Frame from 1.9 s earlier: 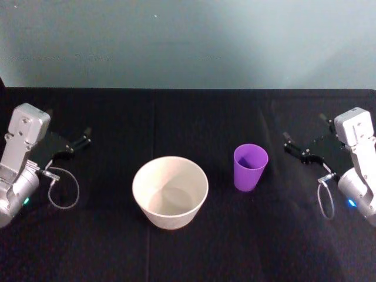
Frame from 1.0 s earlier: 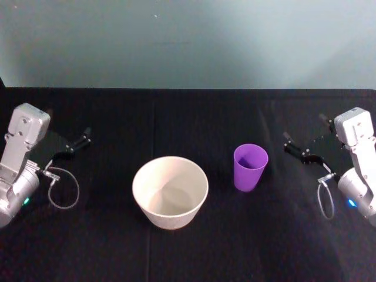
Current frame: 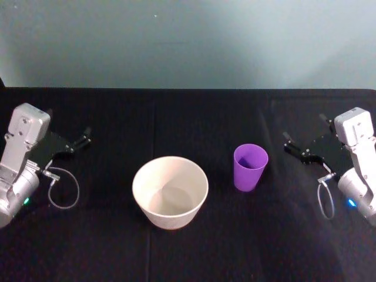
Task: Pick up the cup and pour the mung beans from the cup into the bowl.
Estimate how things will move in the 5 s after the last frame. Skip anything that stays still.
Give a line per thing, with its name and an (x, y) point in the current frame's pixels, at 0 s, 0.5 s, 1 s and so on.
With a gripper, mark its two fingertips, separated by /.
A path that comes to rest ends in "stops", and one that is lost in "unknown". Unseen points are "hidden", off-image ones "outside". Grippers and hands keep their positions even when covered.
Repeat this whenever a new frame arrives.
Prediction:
purple cup: (250, 167) (250, 167) (250, 167) (250, 167) (250, 167) (250, 167) (250, 167) (250, 167) (250, 158) (250, 147) (251, 136)
robot's right gripper: (286, 137)/(320, 119) (286, 137)/(320, 119) (286, 137)/(320, 119) (286, 138)/(320, 119) (280, 156)/(314, 136) (266, 181)/(298, 159) (242, 186)/(273, 167) (231, 173)/(262, 157) (226, 168)/(256, 153) (230, 162)/(253, 151) (230, 136)/(253, 123)

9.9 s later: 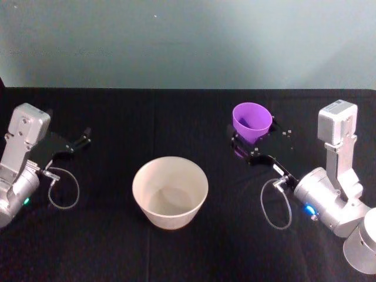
purple cup: (250, 130) (244, 129) (219, 135) (202, 141) (194, 148) (189, 155) (190, 157) (190, 159) stops
robot's right gripper: (229, 130)/(253, 116) (223, 132)/(247, 116) (200, 145)/(220, 121) (191, 153)/(205, 125) (186, 160)/(195, 132) (183, 166)/(187, 137) (184, 168)/(185, 139) (183, 169)/(182, 141) (183, 169)/(180, 142) (182, 170)/(177, 143) (182, 170)/(174, 145)

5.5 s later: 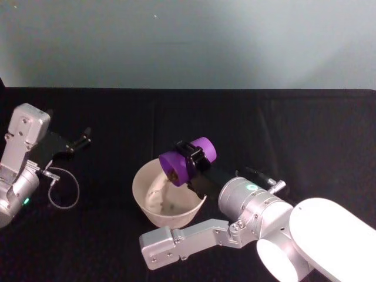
mung beans: (174, 176) (174, 183) (174, 189) (172, 192) (171, 195) (171, 198) stops
robot's right gripper: (182, 171)/(174, 146) (182, 170)/(173, 146) (182, 171)/(172, 147) (182, 171)/(172, 146) (183, 170)/(173, 146) (183, 170)/(173, 146) (183, 170)/(172, 147) (183, 170)/(172, 147) (184, 168)/(172, 146) (184, 166)/(169, 146) (187, 165)/(168, 148)

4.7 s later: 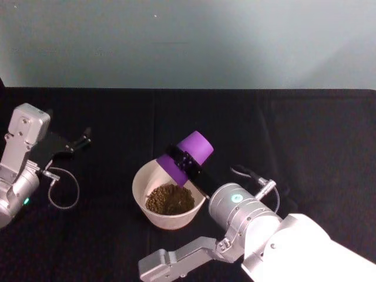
purple cup: (185, 158) (185, 159) (180, 159) (182, 152) (206, 142) (231, 133) (240, 138) (242, 147) (239, 156) (238, 161) (237, 166)
robot's right gripper: (184, 166)/(168, 147) (188, 165)/(167, 151) (185, 163)/(160, 154) (179, 158)/(160, 141) (193, 151)/(197, 124) (215, 142)/(237, 116) (225, 139)/(250, 122) (221, 148)/(244, 134) (220, 156)/(242, 144) (219, 162)/(240, 149) (215, 164)/(244, 146)

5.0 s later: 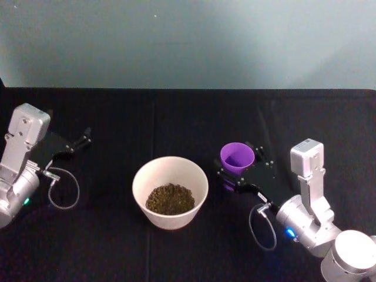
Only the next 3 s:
robot's right gripper: (215, 164)/(244, 146) (223, 143)/(255, 125) (253, 131)/(288, 119) (270, 147)/(305, 137) (269, 153)/(303, 143) stops

